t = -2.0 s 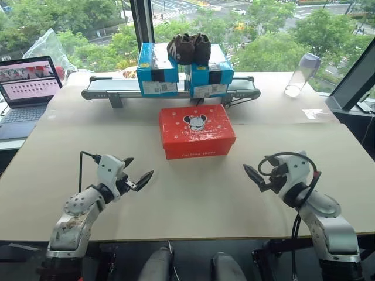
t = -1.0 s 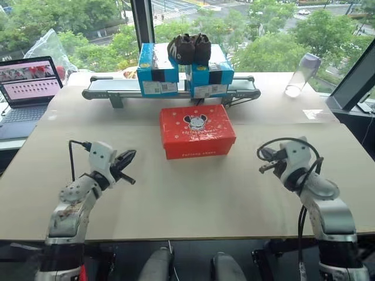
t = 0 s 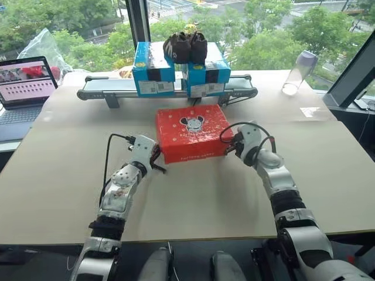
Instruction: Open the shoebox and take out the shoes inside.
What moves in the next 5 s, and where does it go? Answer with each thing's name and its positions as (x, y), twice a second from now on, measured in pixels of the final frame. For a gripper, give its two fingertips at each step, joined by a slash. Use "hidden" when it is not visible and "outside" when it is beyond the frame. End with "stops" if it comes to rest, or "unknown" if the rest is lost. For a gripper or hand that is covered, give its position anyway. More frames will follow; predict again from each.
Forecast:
red shoebox: (194, 133) (189, 144) (189, 160) (190, 168) (190, 170) (190, 170) (190, 170) (184, 165) (174, 154) (169, 155) (171, 162)
left gripper: (158, 144)/(161, 146) (157, 158)/(160, 161) (160, 182)/(163, 186) (149, 177)/(153, 181) (125, 150)/(128, 152) (124, 124)/(137, 151) (118, 128)/(127, 159) (98, 134)/(107, 167) (95, 144)/(104, 178) (101, 143)/(110, 178) (107, 141)/(115, 174)
right gripper: (233, 136)/(230, 139) (233, 137)/(230, 141) (238, 144)/(235, 148) (247, 151)/(244, 155) (262, 147)/(258, 150) (248, 189)/(245, 191) (219, 194)/(217, 196) (201, 157)/(199, 160) (176, 108)/(174, 110) (170, 108)/(168, 112) (172, 120)/(173, 135)

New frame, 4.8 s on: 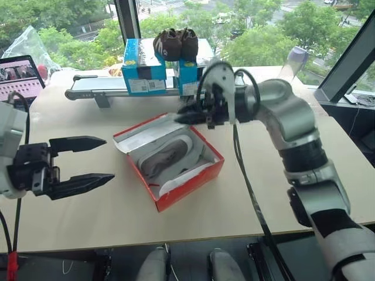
red shoebox: (171, 162) (171, 162) (168, 161) (163, 162) (157, 164) (155, 164) (155, 164) (155, 164) (155, 164) (155, 164) (158, 164)
grey slip-on shoe: (166, 158) (166, 158) (163, 159) (177, 138) (196, 110) (230, 124) (255, 150) (259, 156) stops
grey slip-on shoe: (184, 174) (184, 174) (180, 174) (174, 176) (168, 179) (165, 180) stops
left gripper: (107, 142)/(115, 175) (108, 140)/(115, 174) (106, 139)/(114, 173) (115, 137)/(121, 171) (127, 135)/(130, 168) (132, 135)/(135, 168) (132, 138)/(135, 170) (131, 140)/(135, 172) (129, 142)/(134, 174) (128, 144)/(135, 177) (127, 145)/(135, 177)
right gripper: (177, 112)/(174, 120) (165, 131)/(173, 157) (164, 150)/(169, 165) (178, 128)/(180, 137) (196, 97)/(196, 102) (233, 114)/(232, 117) (262, 128)/(261, 131) (235, 132)/(233, 143) (179, 143)/(179, 169) (179, 148)/(180, 173) (174, 157)/(179, 182)

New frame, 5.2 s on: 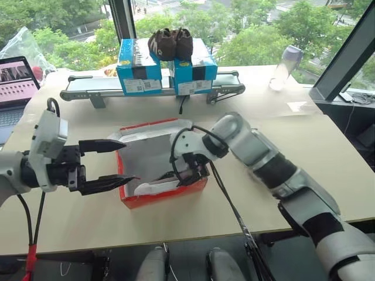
grey slip-on shoe: (259, 156) hidden (257, 156) (257, 156) hidden (261, 158) (257, 155) (251, 155) (243, 155) (244, 156) (246, 157)
grey slip-on shoe: (166, 184) (161, 182) (161, 184) (162, 184) (157, 176) (220, 85) (298, 119) (306, 145) (288, 152) (289, 153) (290, 156)
left gripper: (127, 145)/(135, 177) (126, 146)/(136, 178) (127, 145)/(136, 179) (127, 146)/(137, 179) (129, 143)/(138, 175) (138, 142)/(145, 174) (146, 141)/(150, 172) (147, 139)/(151, 169) (147, 137)/(151, 168) (139, 137)/(150, 161) (65, 157)/(96, 157)
right gripper: (171, 161)/(177, 186) (166, 157)/(170, 182) (167, 166)/(171, 187) (168, 173)/(173, 189) (166, 171)/(163, 177) (221, 83)/(219, 88) (293, 116)/(290, 120) (295, 137)/(287, 146) (271, 136)/(258, 151) (236, 138)/(224, 156) (284, 159)/(261, 159)

